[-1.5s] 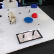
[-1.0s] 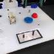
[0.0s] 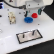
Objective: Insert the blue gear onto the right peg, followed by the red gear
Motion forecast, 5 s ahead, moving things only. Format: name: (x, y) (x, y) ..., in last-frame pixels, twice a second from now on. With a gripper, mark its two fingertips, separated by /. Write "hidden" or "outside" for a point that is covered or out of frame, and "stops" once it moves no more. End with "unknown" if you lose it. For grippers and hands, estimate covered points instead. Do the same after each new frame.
blue gear: (29, 20) (29, 20) (29, 20) (29, 19) (30, 18) (32, 17) (33, 17) (35, 18) (36, 22) (35, 28) (34, 30)
robot gripper: (26, 17)/(39, 15) (26, 18)/(38, 16) (25, 20)/(36, 18) (24, 21)/(36, 19) (26, 20)/(36, 18) (27, 19)/(36, 17) (29, 18)/(38, 16) (30, 19)/(40, 17) (31, 24)/(42, 22) (29, 30)/(41, 28) (28, 32)/(39, 30)

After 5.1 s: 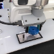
blue gear: (34, 31) (33, 30) (33, 30) (33, 30) (33, 30) (34, 29) (34, 30) (34, 30) (34, 31) stops
robot gripper: (28, 32)/(39, 30) (28, 32)/(39, 30) (28, 32)/(39, 30) (28, 32)/(39, 30) (28, 32)/(39, 30) (28, 31)/(40, 29) (28, 32)/(39, 30) (28, 32)/(39, 30) (29, 33)/(40, 30) stops

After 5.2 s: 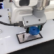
blue gear: (34, 31) (34, 29) (34, 30) (34, 30) (35, 31) (35, 31) (35, 31) stops
robot gripper: (29, 33)/(40, 31) (29, 31)/(40, 29) (28, 32)/(39, 30) (29, 32)/(40, 30) (29, 33)/(41, 31) (29, 33)/(40, 31) (29, 33)/(40, 31) stops

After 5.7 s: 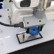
blue gear: (34, 31) (34, 31) (34, 31) (34, 31) (34, 31) (34, 31) (35, 30) (36, 29) (34, 32) (34, 34) (33, 35)
robot gripper: (29, 33)/(40, 31) (28, 33)/(39, 31) (28, 33)/(39, 31) (28, 33)/(39, 31) (28, 33)/(39, 31) (28, 33)/(40, 31) (30, 32)/(41, 30) (30, 32)/(41, 29) (29, 34)/(40, 31) (28, 36)/(39, 33) (28, 34)/(41, 32)

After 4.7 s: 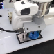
red gear: hidden hidden hidden (35, 16) (35, 16) (35, 16) (35, 16) (35, 16) (35, 15) (36, 15) (38, 12)
robot gripper: (28, 36)/(39, 34) (28, 33)/(42, 30) (29, 29)/(44, 26) (29, 22)/(43, 20) (29, 17)/(42, 15) (30, 16)/(41, 14) (31, 16)/(41, 14) (30, 17)/(40, 16) (32, 17)/(39, 16) (34, 16)/(39, 15) (35, 13)/(41, 12)

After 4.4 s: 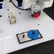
red gear: (36, 15) (37, 12) (39, 10) (40, 9) (41, 10) (42, 14) (41, 20) (39, 25) (37, 28) (35, 30) (35, 30)
robot gripper: (33, 16)/(39, 15) (35, 14)/(41, 13) (36, 11)/(42, 10) (36, 11)/(44, 9) (37, 12)/(45, 11) (38, 16)/(46, 15) (37, 23)/(45, 21) (35, 28)/(43, 26) (32, 31)/(41, 29) (31, 33)/(39, 31) (31, 33)/(39, 31)

